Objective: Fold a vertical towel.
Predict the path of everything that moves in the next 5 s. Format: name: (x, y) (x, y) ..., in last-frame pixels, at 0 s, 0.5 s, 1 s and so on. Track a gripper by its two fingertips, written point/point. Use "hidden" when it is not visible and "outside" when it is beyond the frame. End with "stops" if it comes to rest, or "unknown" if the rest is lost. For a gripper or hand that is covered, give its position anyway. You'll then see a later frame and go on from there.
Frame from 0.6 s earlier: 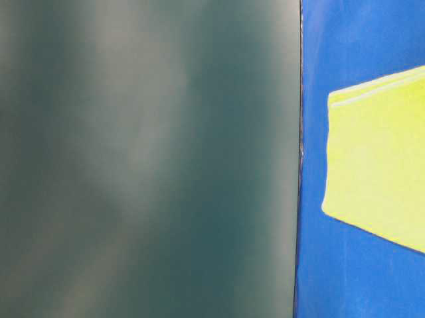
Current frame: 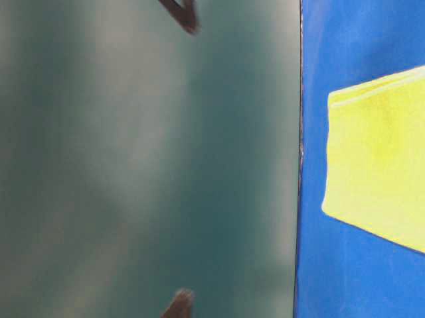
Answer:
yellow towel: (380, 158) (380, 158) (380, 158) (380, 157) (378, 155) (369, 150) (358, 147) (348, 143) (371, 142) (389, 141) (390, 140)
left gripper: outside outside (335, 201)/(330, 198) (336, 201)/(334, 198) (330, 200)/(328, 197) (307, 196)/(304, 193) (290, 198)/(287, 194) (277, 199)/(273, 195) (346, 210)/(341, 205) (405, 220)/(398, 214) (417, 226)/(408, 219)
right gripper: outside outside (334, 110)/(331, 112) (337, 107)/(335, 110) (333, 105)/(330, 108) (312, 102)/(310, 105) (285, 104)/(283, 107) (265, 96)/(261, 99) (328, 84)/(323, 89) (383, 74)/(377, 79) (405, 66)/(398, 71)

